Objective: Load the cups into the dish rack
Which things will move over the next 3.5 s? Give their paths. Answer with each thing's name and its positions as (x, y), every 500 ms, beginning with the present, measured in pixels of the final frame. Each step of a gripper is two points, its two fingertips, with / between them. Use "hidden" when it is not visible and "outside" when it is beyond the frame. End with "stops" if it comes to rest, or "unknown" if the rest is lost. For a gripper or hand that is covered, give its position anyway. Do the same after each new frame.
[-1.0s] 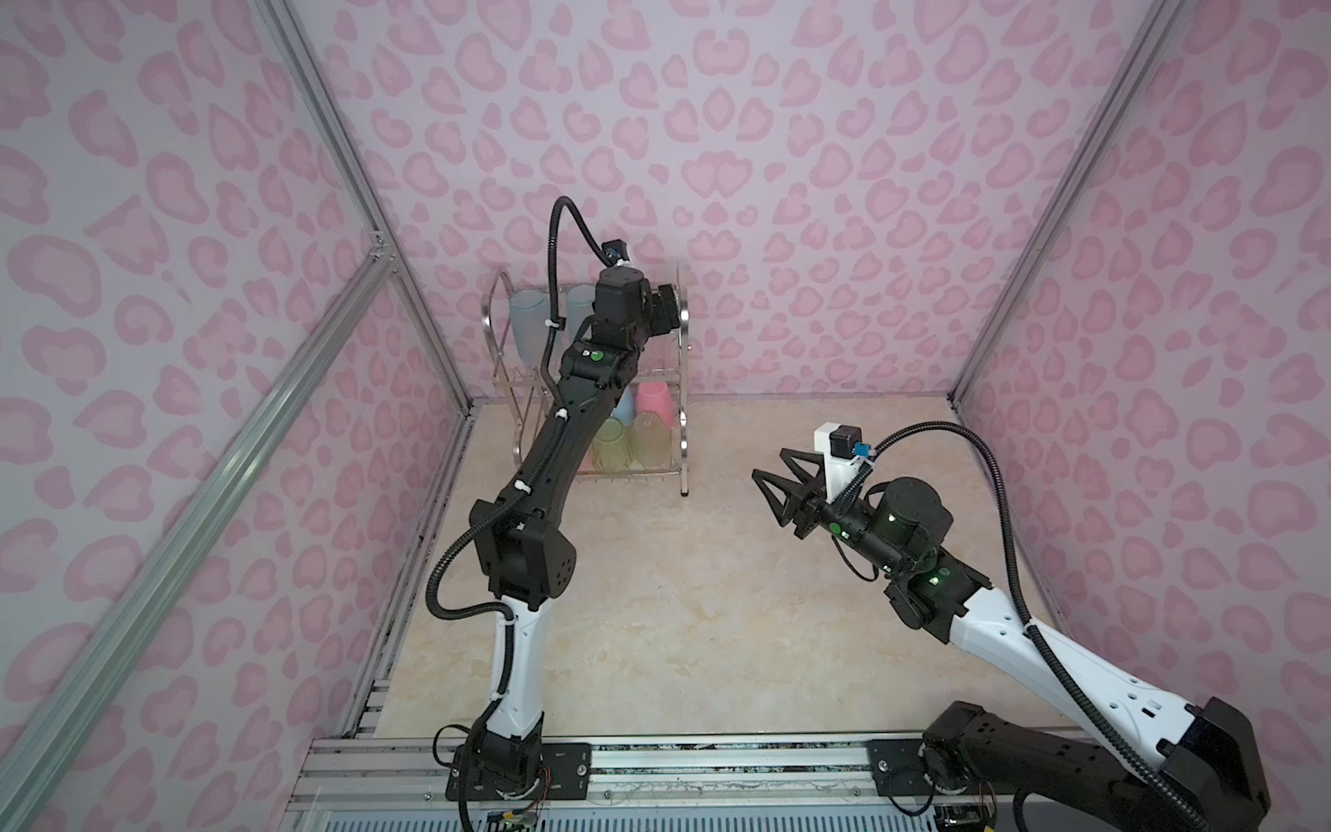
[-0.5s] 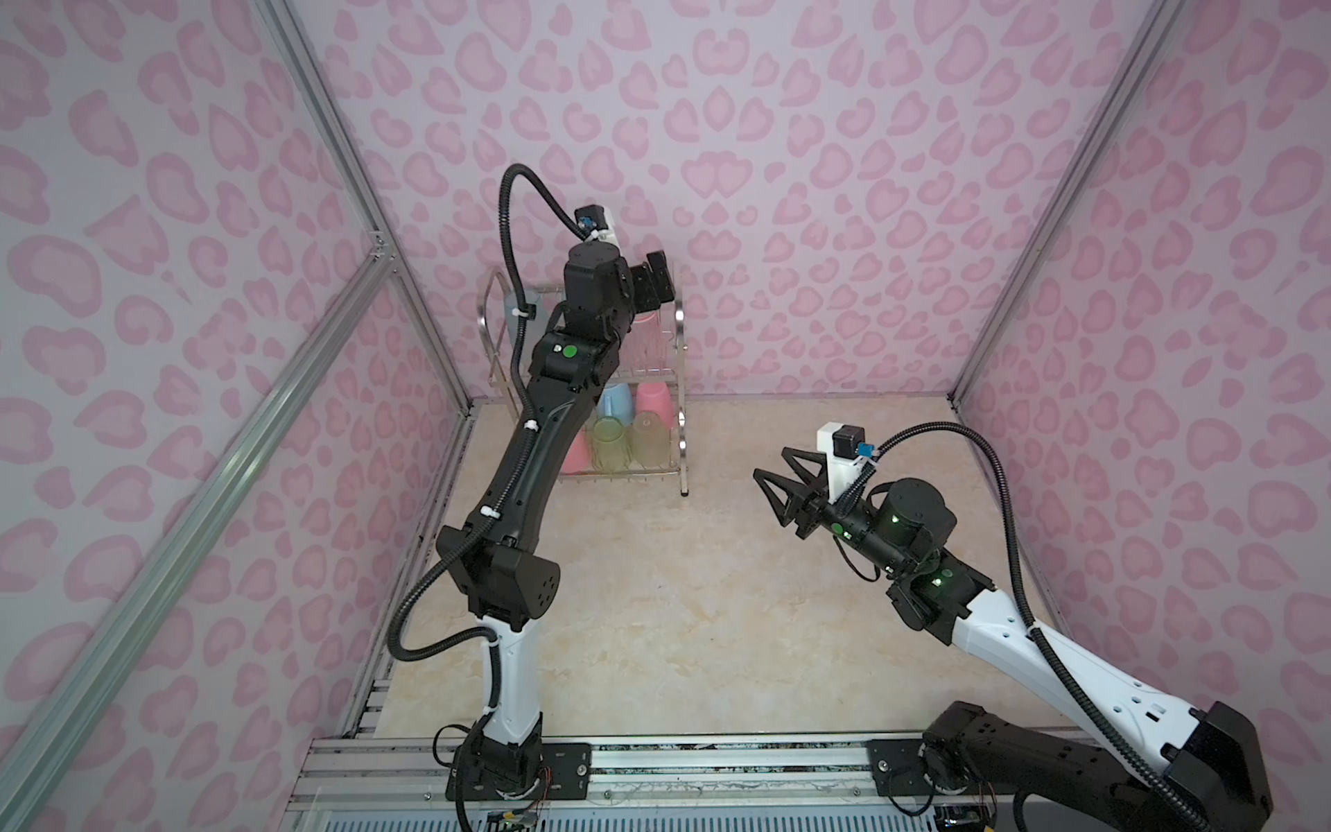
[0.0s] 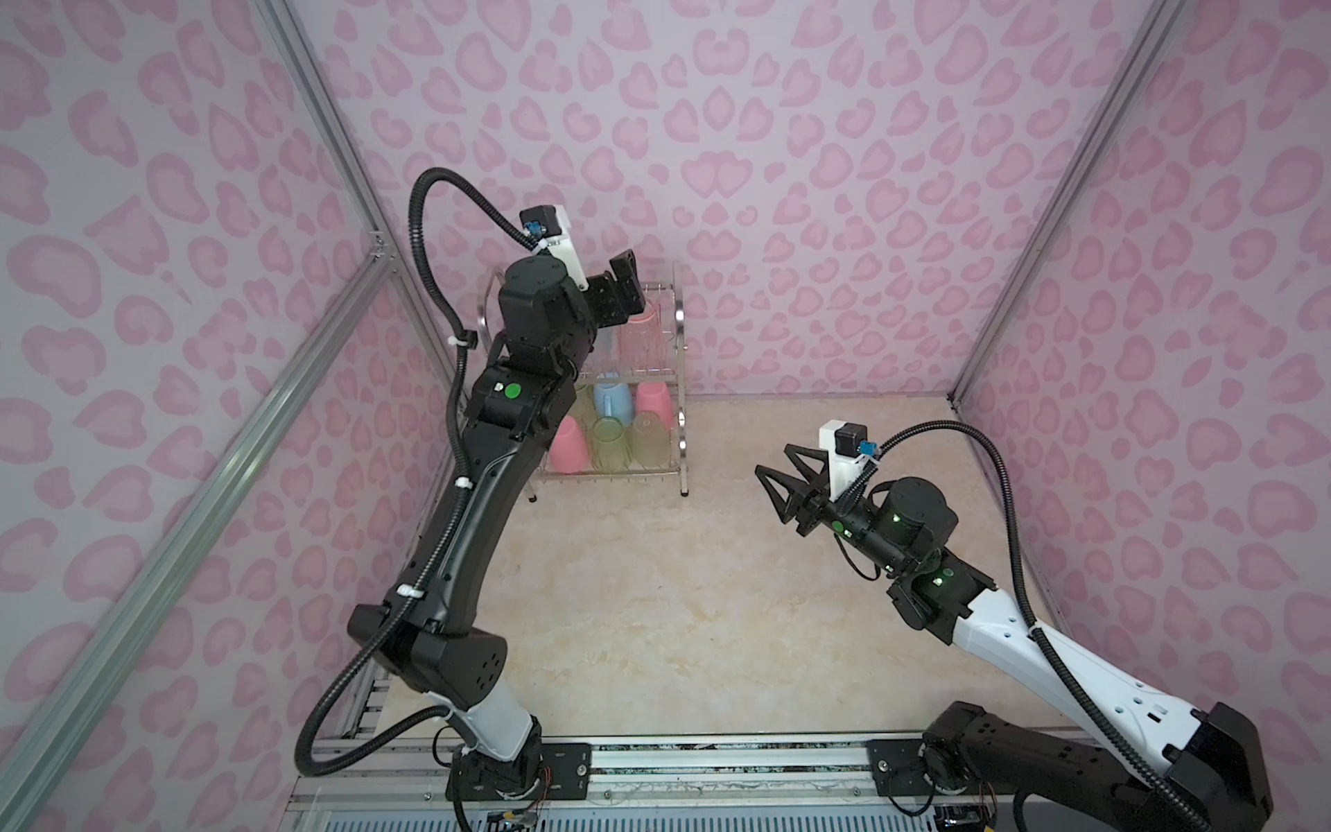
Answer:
robot's left gripper: (571, 268)/(630, 254) (509, 358)/(574, 347) (452, 506)/(509, 476) (444, 560)/(489, 524) (506, 519)/(557, 509) stops
robot's right gripper: (758, 467)/(785, 449) (840, 443)/(883, 434) (898, 472)/(948, 481) (910, 492)/(959, 505) (882, 521)/(929, 527) (888, 502)/(942, 511) stops

